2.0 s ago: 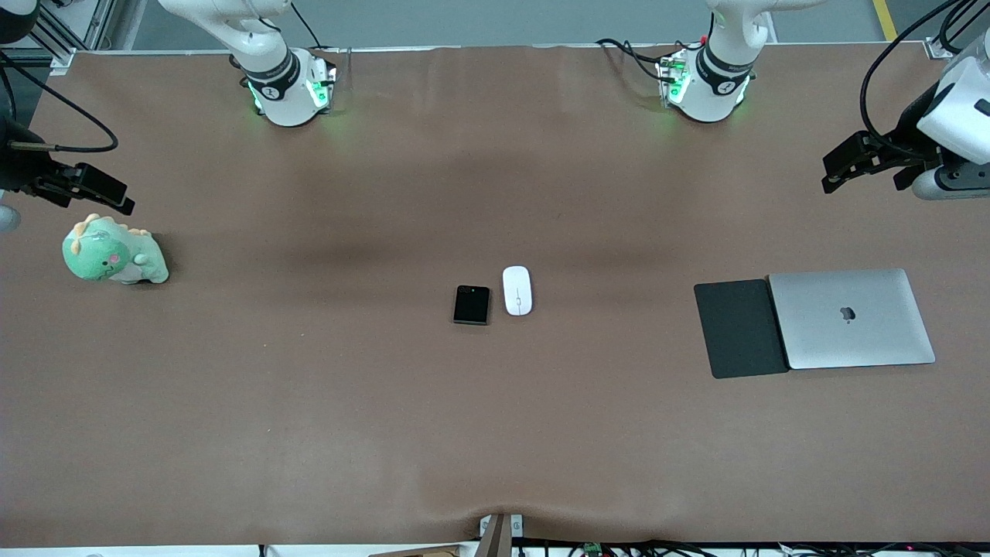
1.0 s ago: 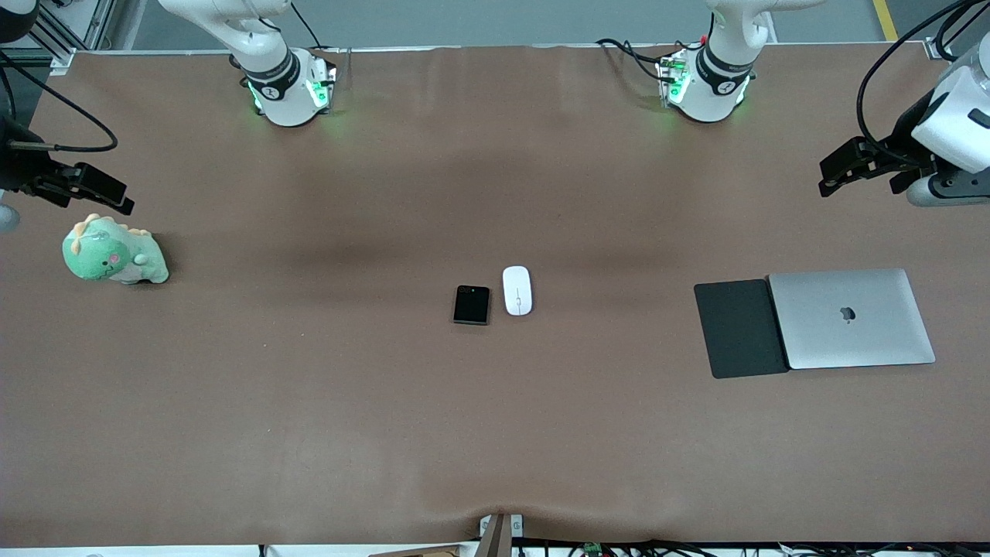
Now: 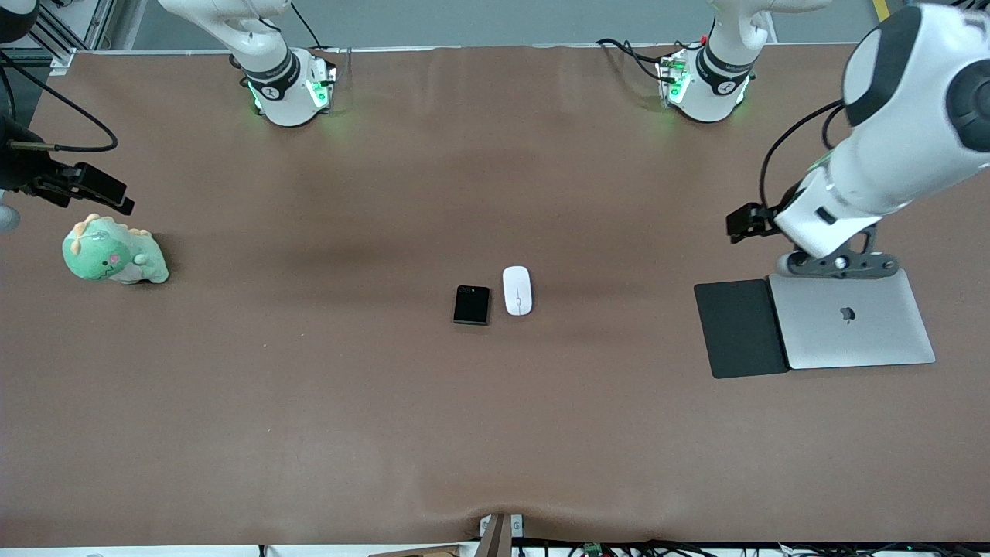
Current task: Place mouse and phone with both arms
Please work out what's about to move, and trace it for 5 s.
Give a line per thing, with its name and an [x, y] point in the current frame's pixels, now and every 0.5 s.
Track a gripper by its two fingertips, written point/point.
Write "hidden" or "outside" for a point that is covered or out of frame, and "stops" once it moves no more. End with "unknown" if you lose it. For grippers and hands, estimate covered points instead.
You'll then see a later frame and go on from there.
white computer mouse: [517, 289] [517, 289] [517, 289] [517, 289] [517, 289] [517, 289] [517, 289] [517, 289] [521, 302] [548, 317] hidden
robot's left gripper: [732, 239]/[791, 240] [637, 264]/[689, 261] [552, 275]/[598, 268] [513, 284]/[555, 278] [498, 286]/[537, 280] [500, 288]/[537, 284] [497, 290]/[531, 285] [501, 292]/[525, 289] [508, 302]/[533, 299] [530, 316]/[557, 311] [599, 326]/[629, 323]
robot's right gripper: [72, 203]/[130, 210] [74, 204]/[132, 211] [74, 204]/[132, 211] [74, 205]/[132, 211] [75, 205]/[133, 212] [79, 208]/[137, 214] [133, 233]/[189, 239] [239, 248]/[285, 273] [287, 279]/[328, 306] [348, 296]/[389, 312] [370, 320]/[413, 321]

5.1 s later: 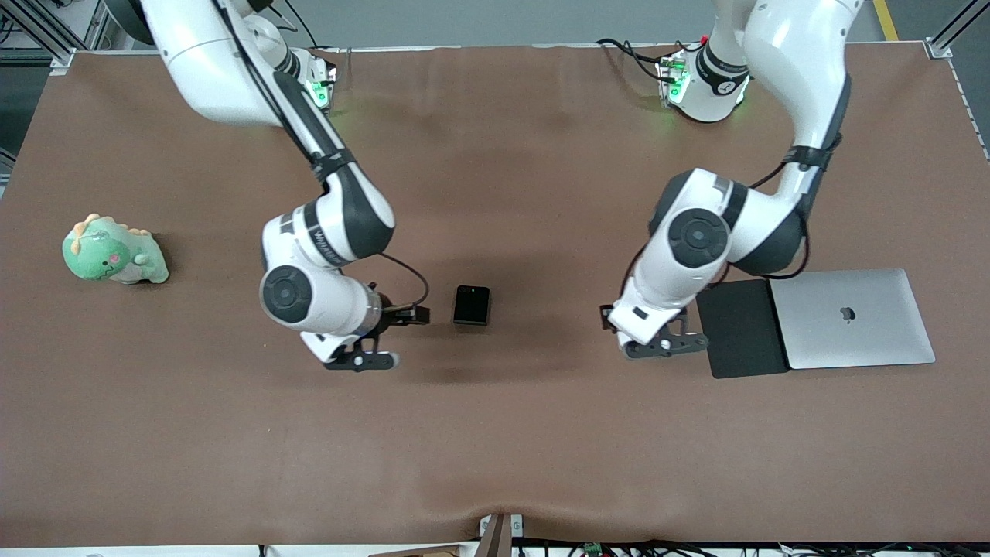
white computer mouse: hidden [692, 340] [736, 337] [748, 332] stops
small black phone: [472, 305] [472, 305] [472, 305] [472, 305] [475, 305] [464, 312] [439, 320] [347, 329] [279, 311] [248, 300] [217, 290]
robot's left gripper: [616, 329]/[646, 326] [677, 337]/[707, 335] [726, 338]/[755, 336] [735, 333]/[762, 331] [734, 332]/[760, 330] [728, 334]/[753, 333] [726, 334]/[756, 332] [727, 340]/[768, 338] [762, 335]/[811, 333] [805, 297]/[863, 294] [840, 230]/[906, 224]
robot's right gripper: [383, 321]/[425, 319] [443, 329]/[484, 320] [441, 327]/[480, 320] [446, 315]/[485, 313] [452, 316]/[491, 314] [454, 320]/[486, 319] [422, 332]/[455, 334] [322, 342]/[357, 349] [250, 322]/[284, 325] [188, 304]/[220, 305] [165, 293]/[197, 294]

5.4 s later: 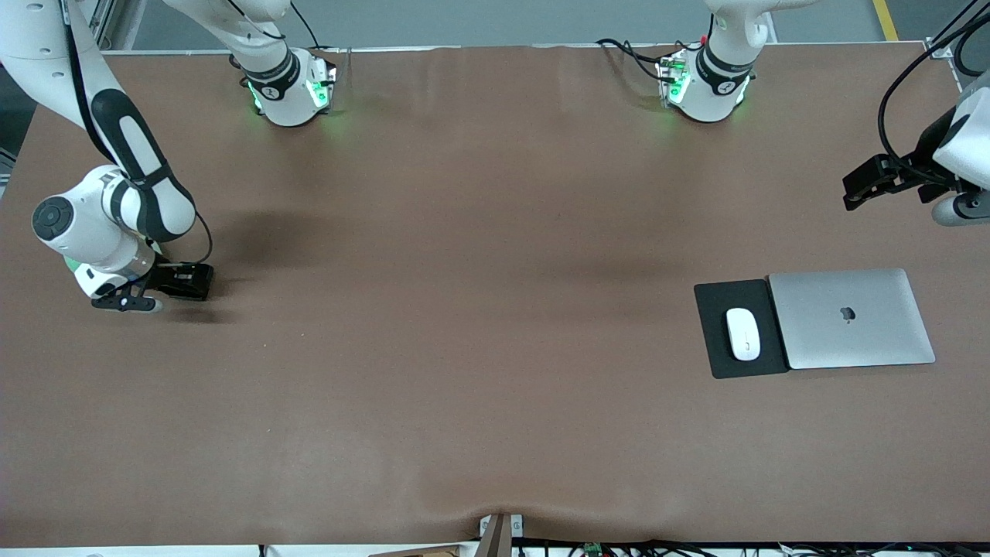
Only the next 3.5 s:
robot's left gripper: [849, 205]/[918, 198] [842, 198]/[910, 192] [826, 179]/[893, 175] [834, 182]/[901, 177] [836, 186]/[904, 180] stops
robot's right gripper: [171, 291]/[202, 293] [162, 297]/[201, 297] [162, 318]/[203, 316] [147, 296]/[190, 296] [107, 241]/[155, 244] [66, 195]/[123, 198] [47, 188]/[108, 192] [44, 187]/[105, 190]

